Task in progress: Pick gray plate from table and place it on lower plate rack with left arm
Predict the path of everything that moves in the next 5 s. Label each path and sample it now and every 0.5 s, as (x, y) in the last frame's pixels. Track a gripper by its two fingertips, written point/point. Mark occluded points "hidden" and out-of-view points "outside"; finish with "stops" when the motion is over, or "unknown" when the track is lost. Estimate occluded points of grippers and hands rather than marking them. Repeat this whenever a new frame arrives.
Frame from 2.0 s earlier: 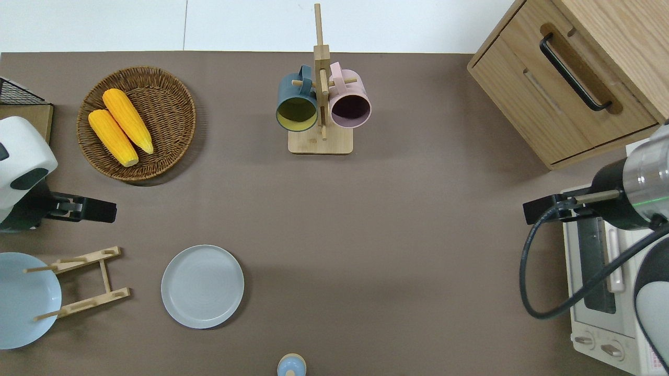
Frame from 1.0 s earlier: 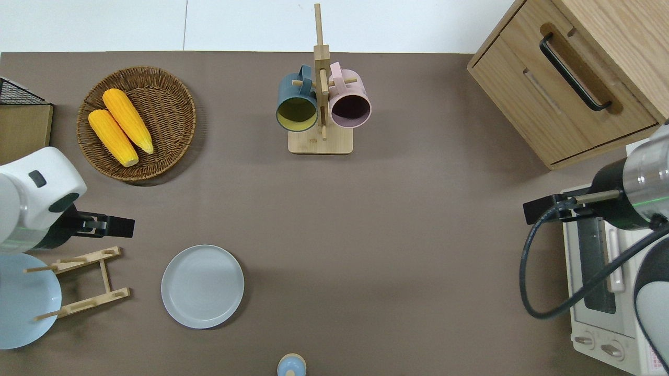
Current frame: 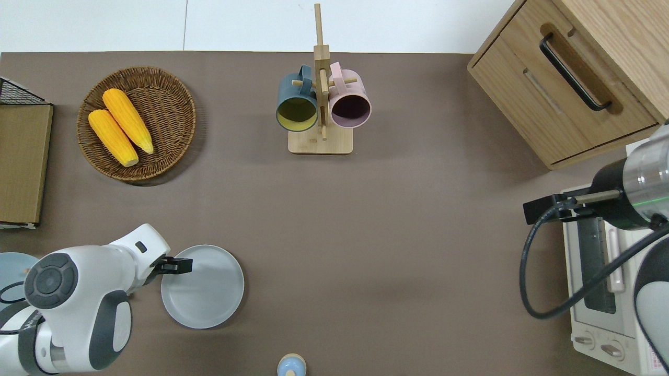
gray plate: (203, 286) (203, 286) (207, 281) (220, 268) (214, 270) (209, 272) (202, 276) (180, 283) (134, 289) (81, 293) (52, 292)
robot's left gripper: (186, 264)/(147, 262) (204, 263)/(168, 263) (196, 262)/(177, 261) (191, 262)/(185, 261) (184, 266)/(179, 266) (175, 269)/(172, 269) (165, 272)/(161, 272) (144, 281)/(140, 281) (87, 287)/(82, 287) (29, 294)/(23, 295) outside

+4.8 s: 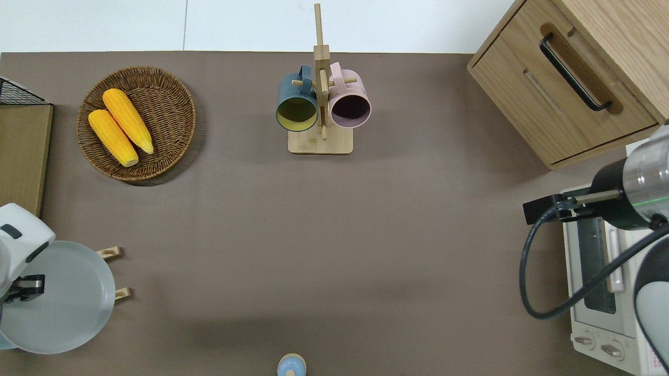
gray plate: (54, 297) (47, 285) hidden hidden hidden hidden hidden hidden hidden hidden (75, 281)
robot's left gripper: (0, 301)/outside outside (5, 293)/outside (12, 293)/(5, 295) (18, 291)/(12, 293) (27, 291)/(21, 293) (37, 290)/(32, 292) (42, 289)/(28, 294) (64, 280)/(10, 299) (74, 265)/(15, 284) (101, 239)/(41, 265)

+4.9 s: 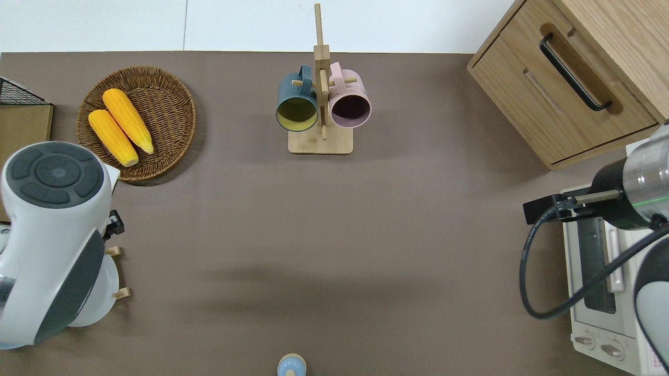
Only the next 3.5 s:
robot's left gripper: (98, 242)/(37, 267) (127, 214)/(67, 239) (135, 209)/(72, 223) (116, 219)/(50, 228) (136, 220)/(75, 228) (132, 232)/(70, 239) (108, 231)/(44, 236) unknown

